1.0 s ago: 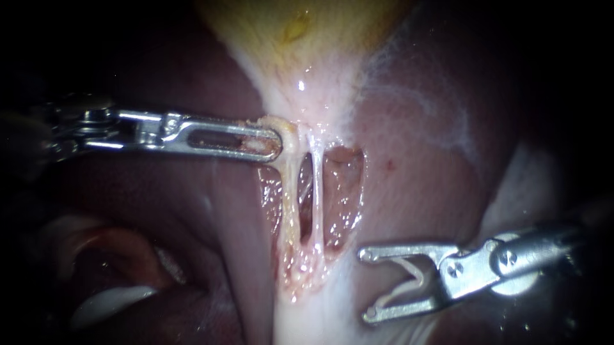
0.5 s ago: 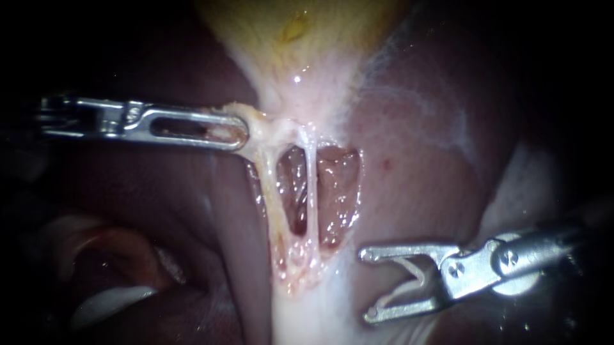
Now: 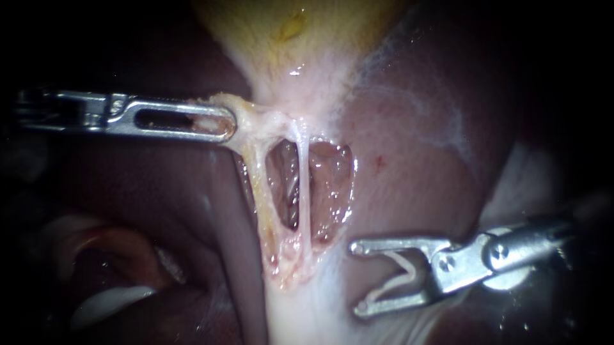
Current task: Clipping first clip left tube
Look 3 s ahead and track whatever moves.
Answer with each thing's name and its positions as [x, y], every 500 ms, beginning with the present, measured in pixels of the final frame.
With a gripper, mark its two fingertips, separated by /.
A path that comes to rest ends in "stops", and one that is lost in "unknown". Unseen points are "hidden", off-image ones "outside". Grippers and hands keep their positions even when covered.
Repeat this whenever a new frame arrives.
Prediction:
white surgical clip: [392, 274] [343, 223] [311, 219] [285, 242] [269, 246] [263, 243] [257, 239]
right gripper: [352, 247]/[357, 310] [313, 195]/[310, 255] [284, 194]/[274, 249] [259, 221]/[251, 272] [235, 227]/[236, 274] [230, 232]/[230, 263] [225, 237]/[224, 252]

